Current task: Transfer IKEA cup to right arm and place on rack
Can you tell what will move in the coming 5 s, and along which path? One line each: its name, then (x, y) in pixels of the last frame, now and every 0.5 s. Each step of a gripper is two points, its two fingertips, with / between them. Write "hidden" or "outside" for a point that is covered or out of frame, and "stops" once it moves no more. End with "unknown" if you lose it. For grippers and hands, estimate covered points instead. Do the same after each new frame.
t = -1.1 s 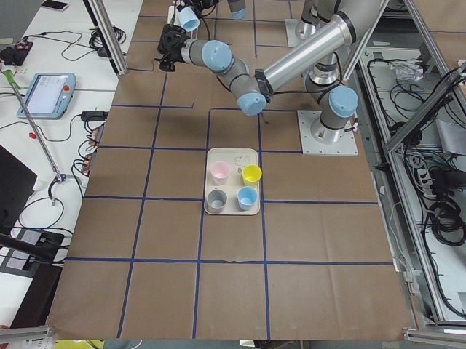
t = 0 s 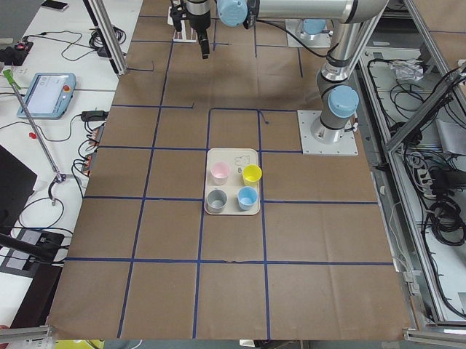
robot's left gripper: (205, 59)/(201, 42) (221, 61)/(219, 47) (220, 59)/(219, 45) stops

